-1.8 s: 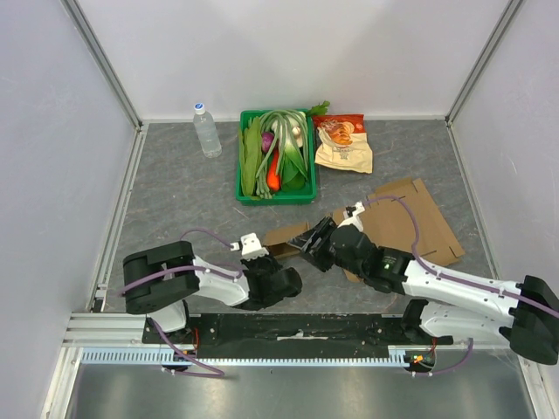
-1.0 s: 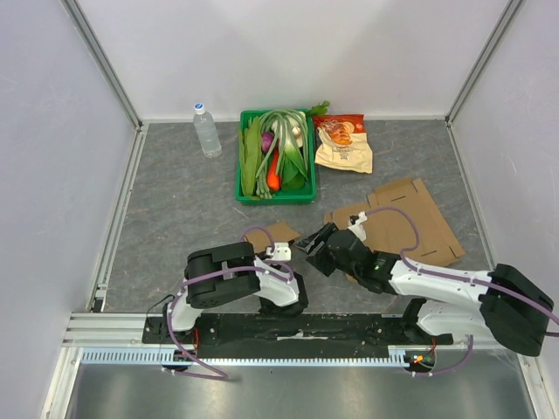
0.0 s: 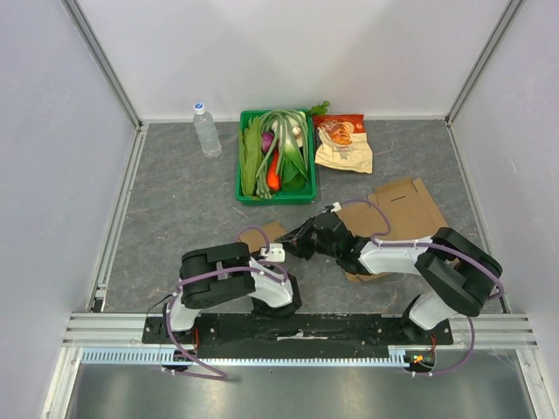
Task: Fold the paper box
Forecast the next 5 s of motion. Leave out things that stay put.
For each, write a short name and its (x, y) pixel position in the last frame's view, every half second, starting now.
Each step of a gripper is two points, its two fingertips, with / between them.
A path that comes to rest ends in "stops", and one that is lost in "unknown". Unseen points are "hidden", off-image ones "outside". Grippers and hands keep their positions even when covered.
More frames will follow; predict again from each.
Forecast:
small brown cardboard box: (263, 238) (277, 231) (290, 227) (300, 226) (302, 228) (302, 228) (301, 228) (297, 229) stops
robot's left gripper: (241, 249)/(245, 249) (234, 249)/(257, 249) (251, 260)/(278, 263) (253, 244)/(284, 245) (271, 234)/(292, 237) (302, 241)/(309, 243) (301, 250)/(305, 251) (286, 230)/(294, 232) (269, 246)/(280, 244) (279, 244)/(286, 241) (282, 241)/(285, 240)
robot's right gripper: (277, 240)/(279, 242) (287, 231)/(287, 231) (308, 224)/(308, 224) (315, 232)/(315, 232) (315, 234)/(315, 234) (312, 235)/(312, 235) stops

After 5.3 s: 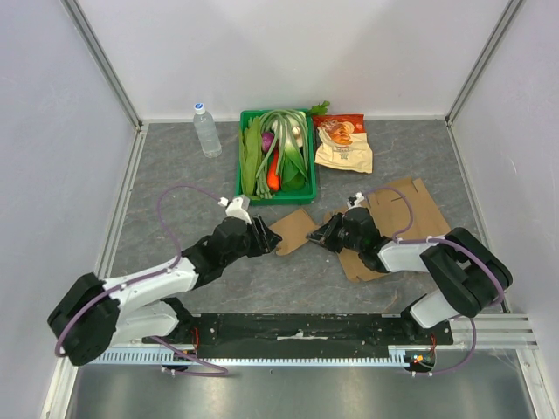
small brown cardboard box: (293, 231) (292, 226) (286, 220) (282, 219) (281, 219) (277, 225) (278, 225) (279, 224) (276, 223) (273, 222) hidden
robot's left gripper: (269, 239)/(280, 237) (295, 237)/(299, 237) (286, 235)/(297, 236) (252, 228)/(268, 225) (261, 232)/(269, 230) (241, 232)/(257, 230) (218, 241)/(233, 235) (214, 242)/(228, 237) stops
robot's right gripper: (308, 236)/(309, 237) (305, 241)/(317, 245) (302, 223)/(319, 219) (295, 226)/(309, 223) (297, 223)/(302, 221) (294, 237)/(310, 231) (293, 259)/(297, 246) (299, 241)/(299, 234) (296, 232)/(296, 232) (295, 230)/(295, 230) (286, 240)/(286, 240)

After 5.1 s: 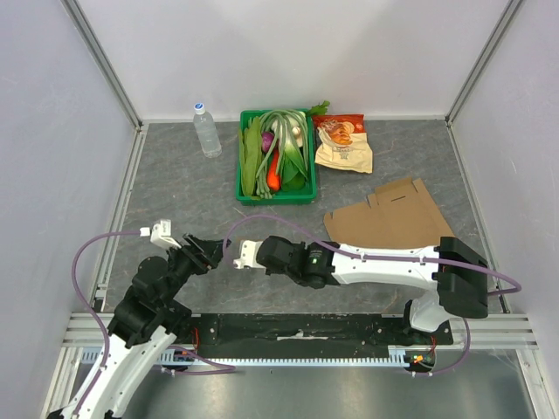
robot's left gripper: (216, 243)/(228, 239) (235, 250)/(247, 247) (234, 252)/(245, 247) (236, 254)/(244, 249) (257, 239)/(259, 238) (256, 264)/(259, 263) (240, 252)/(253, 248) (239, 268)/(254, 261) (250, 268)/(263, 261) (259, 263)/(264, 259) (258, 260)/(260, 254)
robot's right gripper: (289, 249)/(289, 249) (312, 254)/(312, 254) (298, 270)/(301, 257) (290, 239)/(303, 228) (281, 258)/(285, 256) (285, 265)/(289, 264) (285, 263)/(295, 258) (293, 259)/(295, 258) (296, 256)/(297, 256) (296, 257)/(306, 254) (274, 293)/(283, 265)

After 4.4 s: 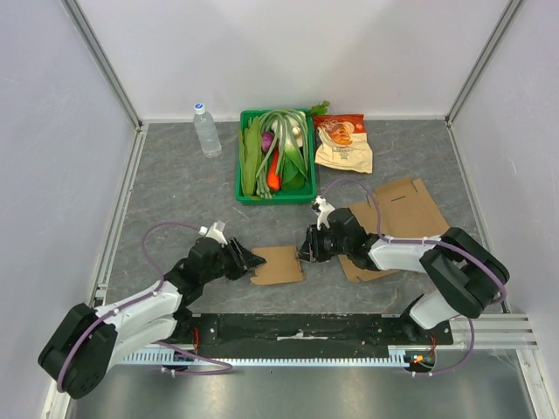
small brown cardboard box: (278, 265) (278, 265) (282, 264) (290, 262) (298, 260) (302, 262) stops
robot's left gripper: (259, 264)/(264, 260) (258, 258)/(260, 253) (260, 262)/(260, 255) (243, 265)/(251, 247) (244, 248)/(260, 247) (266, 241)/(275, 247) (272, 245)/(278, 251) (272, 243)/(279, 249) (274, 244)/(279, 248) (278, 245)/(279, 246) (281, 244)/(281, 244)
robot's right gripper: (296, 257)/(302, 255) (274, 284)/(286, 257) (279, 275)/(284, 255) (292, 271)/(293, 262) (300, 263)/(302, 256) (303, 268)/(305, 261) stops

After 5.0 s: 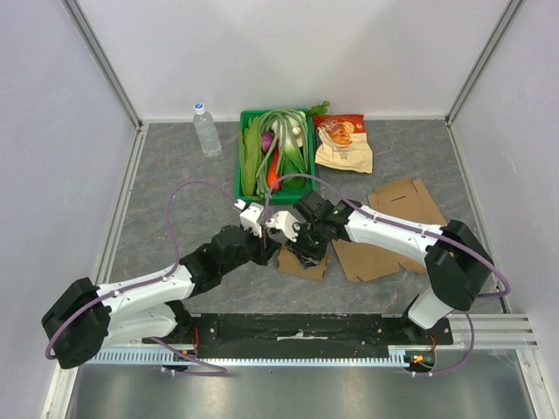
small brown cardboard box: (302, 262) (294, 258) (292, 258) (291, 258) (293, 251) (296, 244) (299, 243) stops
robot's left gripper: (280, 244)/(280, 244) (273, 242)/(273, 242) (270, 242)/(270, 242) (268, 247)/(268, 247) (269, 251)/(269, 251) (256, 246)/(267, 248) (289, 257)/(294, 258) (299, 253)/(301, 253) (298, 252)/(300, 252) (290, 260)/(291, 260) (285, 264)/(290, 264)
robot's right gripper: (303, 266)/(305, 259) (296, 262)/(298, 255) (292, 260)/(295, 253) (292, 259)/(295, 252) (288, 251)/(298, 234) (295, 233)/(310, 213) (311, 226)/(321, 220) (310, 226)/(317, 222) (311, 225)/(317, 222) (307, 227)/(318, 220) (303, 228)/(317, 219)

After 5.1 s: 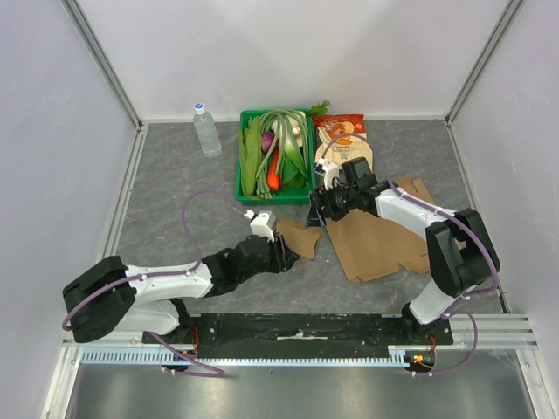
robot's left gripper: (289, 254)/(297, 255) (294, 244)/(297, 244) (292, 247)/(294, 247) (286, 250)/(293, 251) (290, 247)/(293, 247) (288, 252)/(289, 252) (287, 253)/(288, 253) (286, 254)/(287, 254) (285, 255)/(286, 255) (244, 219)/(257, 216) (256, 224)/(265, 225)
robot's right gripper: (306, 225)/(320, 217) (305, 223)/(321, 215) (304, 227)/(319, 219) (302, 229)/(316, 222) (302, 228)/(316, 220) (302, 228)/(317, 220) (301, 229)/(315, 221) (294, 241)/(305, 233) (293, 246)/(296, 244) (288, 243)/(292, 236) (295, 245)/(298, 237)

